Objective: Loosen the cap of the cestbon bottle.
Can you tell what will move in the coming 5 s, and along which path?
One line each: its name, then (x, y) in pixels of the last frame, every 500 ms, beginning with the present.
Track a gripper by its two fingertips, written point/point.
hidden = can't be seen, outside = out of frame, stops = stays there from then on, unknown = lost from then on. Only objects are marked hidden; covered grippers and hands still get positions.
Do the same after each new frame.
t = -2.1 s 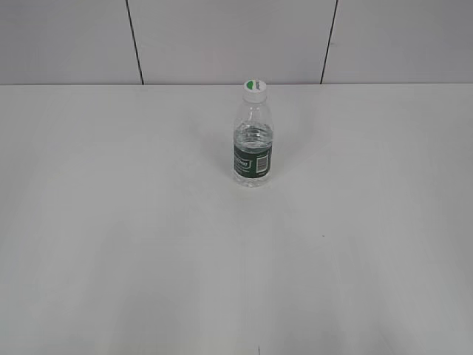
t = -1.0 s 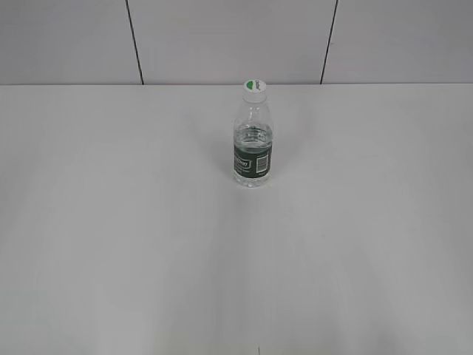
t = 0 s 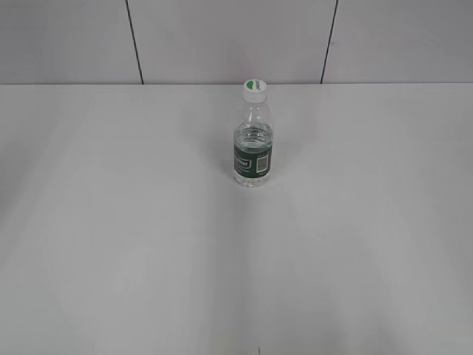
robot's left gripper: outside outside outside (50, 3)/(81, 11) (116, 74)/(138, 89) (142, 138)/(159, 153) (148, 143)/(165, 157) (195, 132)/(214, 154) (224, 137)/(242, 158) (239, 134)/(258, 154) (256, 141)/(274, 159)

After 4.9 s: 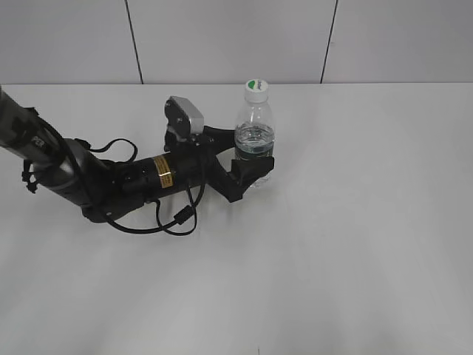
clear water bottle with green label: (255, 139) (255, 139) (253, 139) (250, 141) (240, 148) (235, 154) (250, 157) (248, 166) (247, 171) stops
white and green bottle cap: (256, 89) (256, 89) (253, 88) (250, 88) (242, 93) (238, 97) (253, 99) (250, 109) (248, 116) stops
robot's left gripper: (252, 140)/(270, 159) (264, 143)/(282, 160) (270, 143)/(283, 156) (264, 145)/(275, 158) (247, 144)/(256, 161) (255, 158)/(265, 176) (265, 163)/(276, 180) (263, 170)/(274, 185) (262, 175)/(274, 191) stops

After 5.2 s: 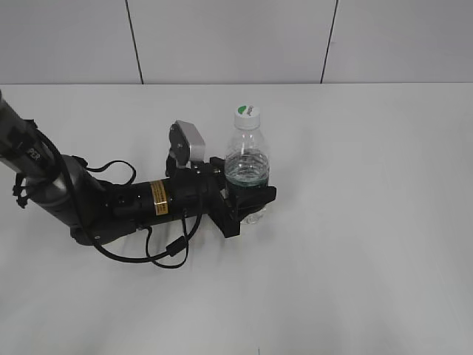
robot's right gripper: outside outside outside outside (428, 16)/(472, 18) (369, 26)/(414, 31) (273, 54)/(319, 54) (219, 113)/(264, 108) (229, 115)/(273, 107) (229, 131)/(271, 122) (231, 126)/(264, 119)

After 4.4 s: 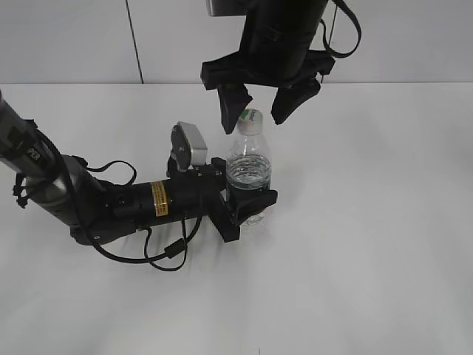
robot's right gripper: (229, 128)/(272, 119) (229, 125)/(266, 117) (239, 125)/(260, 120) (238, 129)/(252, 118) (241, 133)/(239, 115) (248, 133)/(239, 115) (251, 135)/(247, 115) (235, 117)/(246, 84) (233, 83)/(277, 74) (231, 98)/(277, 91) (235, 123)/(278, 113)

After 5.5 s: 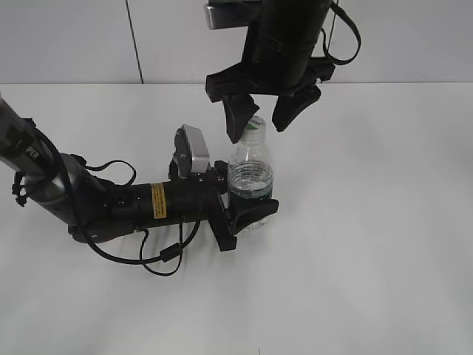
robot's right gripper: (235, 137)/(274, 126) (241, 135)/(263, 129) (245, 139)/(256, 125) (242, 144)/(239, 126) (255, 145)/(241, 127) (259, 143)/(244, 126) (258, 145)/(243, 119) (246, 118)/(242, 88) (230, 97)/(262, 87) (241, 98)/(276, 93) (235, 120)/(269, 114)

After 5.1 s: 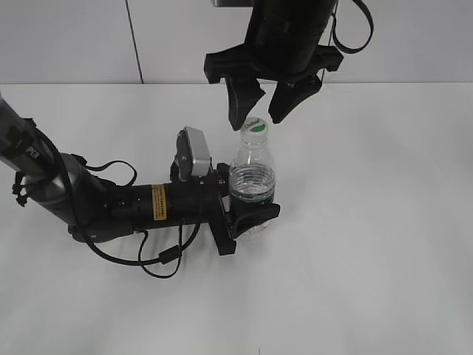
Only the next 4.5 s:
white and green bottle cap: (254, 131) (254, 131) (254, 131) (254, 130) (254, 129) (254, 127) (254, 122) (254, 104) (274, 71) (375, 51)
robot's right gripper: (236, 124)/(270, 117) (236, 131)/(269, 124) (241, 131)/(261, 125) (242, 134)/(257, 123) (249, 138)/(247, 120) (258, 137)/(246, 119) (257, 133)/(243, 116) (254, 113)/(242, 92) (262, 76)/(277, 61) (355, 40)/(378, 35)

